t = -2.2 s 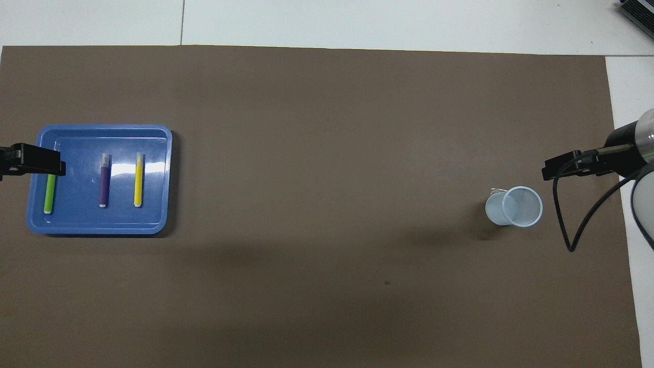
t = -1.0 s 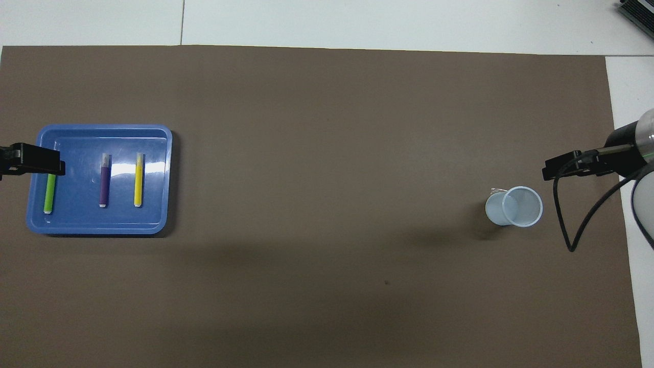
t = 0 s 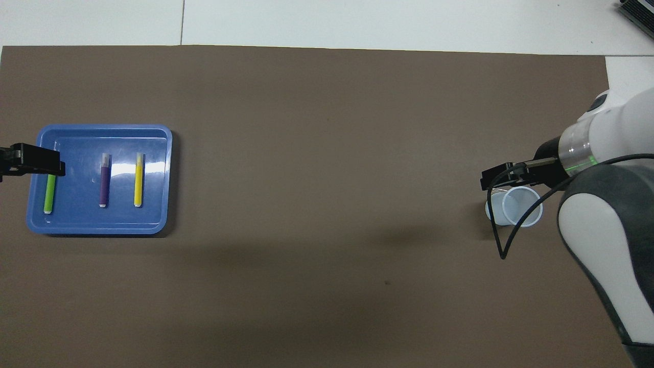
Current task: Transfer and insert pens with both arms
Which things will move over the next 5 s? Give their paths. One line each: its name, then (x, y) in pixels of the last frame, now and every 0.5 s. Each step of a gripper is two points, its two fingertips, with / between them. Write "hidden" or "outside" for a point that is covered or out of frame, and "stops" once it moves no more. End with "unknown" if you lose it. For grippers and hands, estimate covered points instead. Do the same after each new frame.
yellow pen: (139, 180) (139, 180) (139, 180) (139, 180) (139, 180) (139, 180) (139, 180) (139, 180) (136, 180) (139, 176) (169, 169)
robot's left gripper: (58, 168)/outside (78, 167)/(24, 174) (99, 171)/(51, 179) (117, 167)/(74, 172) (136, 164)/(97, 169) (149, 164)/(116, 167) (149, 167)/(124, 170) (140, 168)/(134, 169) (139, 169)/(133, 170) (131, 159)/(124, 161) (167, 155)/(162, 161)
robot's right gripper: (530, 180)/(486, 185) (486, 192)/(445, 190) (456, 194)/(417, 187) (428, 199)/(389, 188) (408, 209)/(369, 196) (406, 211)/(367, 197) (406, 212)/(367, 199) (402, 214)/(363, 202) (399, 216)/(359, 204) stops

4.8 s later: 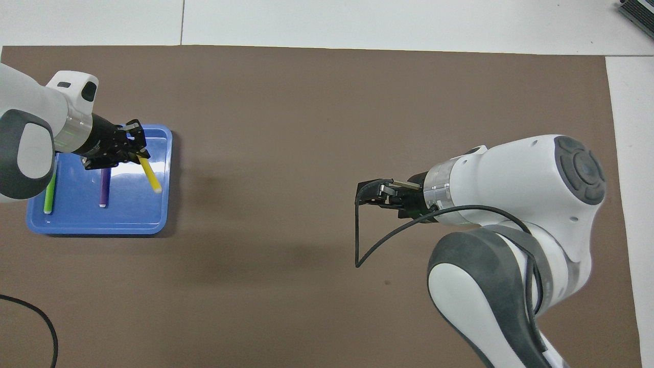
yellow pen: (147, 171) (197, 167) (223, 170) (234, 179) (237, 182) (239, 184) (240, 184) (244, 183) (259, 183) (339, 192) (417, 199)
robot's left gripper: (145, 154)/(138, 158) (194, 157)/(190, 165) (219, 163)/(217, 172) (229, 174)/(228, 183) (232, 176)/(231, 185) (231, 177)/(230, 186) (232, 178)/(231, 187) (234, 175)/(232, 191) (235, 174)/(229, 200) (202, 199)/(182, 213) (124, 193)/(102, 199)
robot's right gripper: (398, 213)/(359, 201) (391, 208)/(351, 196) (339, 203)/(301, 187) (280, 205)/(240, 187) (270, 195)/(237, 180) (264, 185)/(245, 176) (257, 181)/(250, 177) (257, 180)/(250, 176) (281, 177)/(274, 174) (348, 183)/(340, 184) (460, 185)/(454, 189)

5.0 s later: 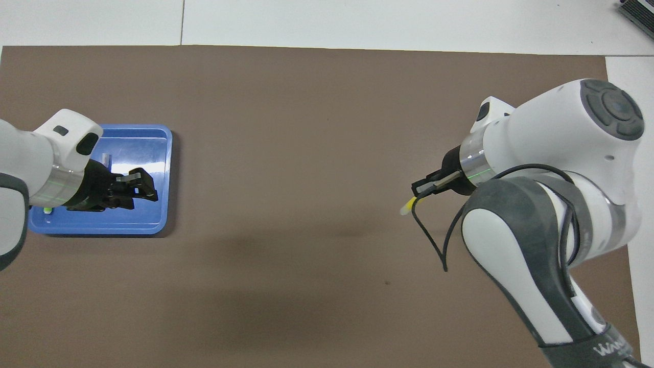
yellow pen: (417, 199) hidden hidden (534, 211) (519, 204) (514, 202) (514, 202) hidden hidden hidden (514, 202)
purple pen: (104, 181) (104, 181) (104, 181) (104, 181) (104, 181) (104, 181) (104, 181) (113, 174) (147, 168) (190, 162) (200, 161)
robot's left gripper: (128, 194)/(106, 199) (82, 190)/(61, 192) (84, 180)/(64, 181) (100, 173)/(80, 174) (109, 170)/(90, 171) (107, 169)/(101, 169) (107, 170)/(101, 170) (117, 163)/(110, 164) (145, 157)/(139, 162) (190, 156)/(187, 163) (207, 156)/(205, 164)
robot's right gripper: (457, 186)/(450, 190) (519, 167)/(514, 173) (532, 181)/(527, 187) (539, 200)/(533, 205) (543, 194)/(524, 210) (508, 191)/(487, 204) (469, 198)/(447, 203) (446, 199)/(424, 199) (364, 198)/(342, 189) (325, 189)/(306, 171) (277, 189)/(257, 171)

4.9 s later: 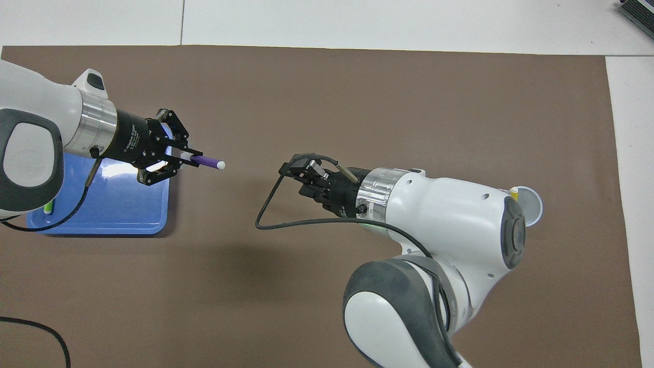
purple pen: (198, 159) (209, 166) (216, 170) (214, 170) (210, 170) (247, 175) (302, 183) (404, 193) (503, 199) (532, 202) (527, 205)
robot's left gripper: (204, 155)/(202, 163) (211, 162)/(210, 170) (210, 165)/(208, 174) (209, 165)/(208, 174) (208, 165)/(207, 174) (208, 159)/(205, 181) (197, 165)/(184, 192) (128, 182)/(105, 195) (87, 184)/(60, 187) (76, 177)/(50, 177) (70, 178)/(46, 176)
robot's right gripper: (286, 189)/(268, 170) (247, 185)/(227, 166) (241, 176)/(224, 160) (236, 176)/(223, 164) (230, 176)/(224, 170) (234, 175)/(227, 169) (292, 180)/(284, 177) (398, 194)/(390, 196) (528, 187)/(522, 193) (539, 194)/(533, 200) (537, 199)/(531, 204)

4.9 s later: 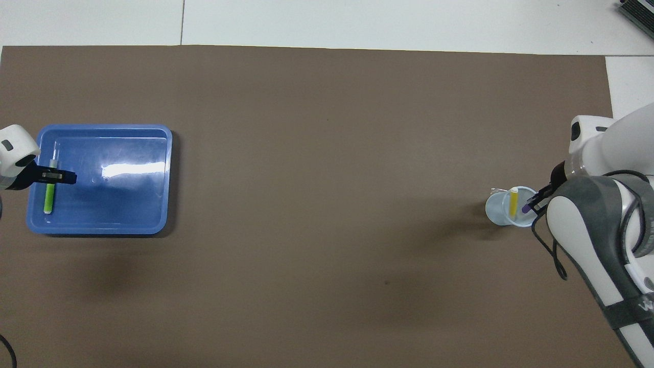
purple pen: (530, 205) (510, 202) hidden hidden hidden hidden hidden hidden hidden (511, 201) (511, 201)
green pen: (50, 187) (50, 187) (50, 187) (50, 187) (50, 187) (53, 187) (54, 187) (63, 186) (87, 175) (122, 155) (161, 139)
robot's left gripper: (72, 178)/(48, 176) (69, 177)/(46, 173) (65, 176)/(41, 172) (64, 176)/(41, 173) (67, 177)/(43, 173) (70, 176)/(47, 173) (63, 175)/(53, 173) (62, 174)/(55, 173) (91, 161)/(84, 162) (117, 140)/(112, 145) (158, 128)/(156, 136)
robot's right gripper: (539, 198)/(532, 203) (539, 195)/(522, 207) (496, 195)/(480, 206) (464, 201)/(446, 206) (433, 201)/(414, 203) (407, 204)/(387, 202) (384, 203)/(364, 197) (361, 200)/(342, 190) (336, 194)/(319, 181) (308, 194)/(293, 178) (306, 196)/(290, 178)

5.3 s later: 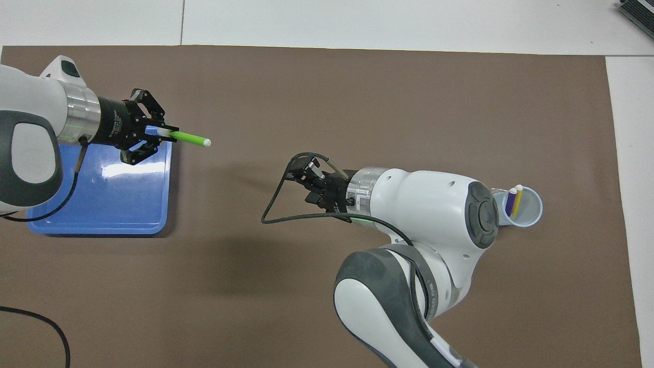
green pen: (184, 137) (224, 150) (235, 165) (238, 172) (238, 172) (252, 176) (277, 184) (401, 204) (507, 205) (528, 205) (522, 208)
robot's left gripper: (186, 131)/(185, 139) (220, 150)/(219, 158) (225, 162)/(223, 171) (228, 165)/(226, 173) (228, 166)/(225, 174) (228, 166)/(225, 174) (232, 162)/(225, 185) (232, 179)/(215, 203) (195, 202)/(169, 210) (148, 199)/(125, 199) (109, 178)/(62, 179)
robot's right gripper: (309, 199)/(286, 175) (256, 202)/(237, 182) (263, 185)/(244, 167) (260, 183)/(244, 168) (255, 180)/(248, 173) (254, 179)/(248, 174) (285, 185)/(278, 182) (405, 202)/(396, 202) (529, 198)/(522, 203) (539, 195)/(533, 201) (531, 202)/(526, 208)

